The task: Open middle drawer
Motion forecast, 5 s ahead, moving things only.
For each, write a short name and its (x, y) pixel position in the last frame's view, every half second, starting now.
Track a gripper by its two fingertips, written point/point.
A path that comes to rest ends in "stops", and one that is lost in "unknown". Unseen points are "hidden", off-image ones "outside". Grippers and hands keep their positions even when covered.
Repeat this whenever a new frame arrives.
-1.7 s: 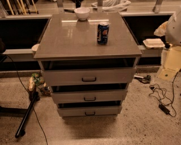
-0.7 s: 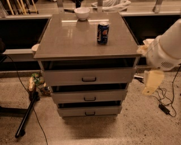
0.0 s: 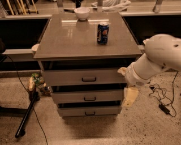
robot gripper: (118, 71)/(126, 106) (115, 76)/(122, 109) (112, 81)/(118, 112) (110, 85)/(117, 115) (109, 90)/(115, 118) (108, 92)/(114, 117) (107, 87)/(114, 111) (107, 86)/(112, 110) (106, 87)/(111, 110) (107, 89)/(110, 112) (107, 89)/(108, 108)

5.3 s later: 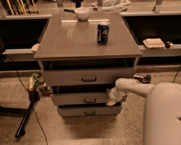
gray drawer with black handle: (89, 93) (89, 95) (89, 97) (89, 98) (89, 98) (89, 99) (90, 101) (90, 103) (90, 105) (90, 107) (90, 107)
robot gripper: (107, 90)/(107, 105) (107, 93)/(108, 103) (106, 96)/(108, 104) (106, 97)/(107, 105) (105, 95)/(108, 110) (103, 94)/(108, 117) (102, 100)/(109, 123) (103, 106)/(108, 121) (104, 110)/(107, 117) (105, 113)/(108, 122) (105, 110)/(110, 124)

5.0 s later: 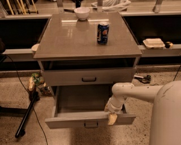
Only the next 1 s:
robot gripper: (105, 110)/(110, 124) (105, 104)/(114, 129) (106, 103)/(118, 132)

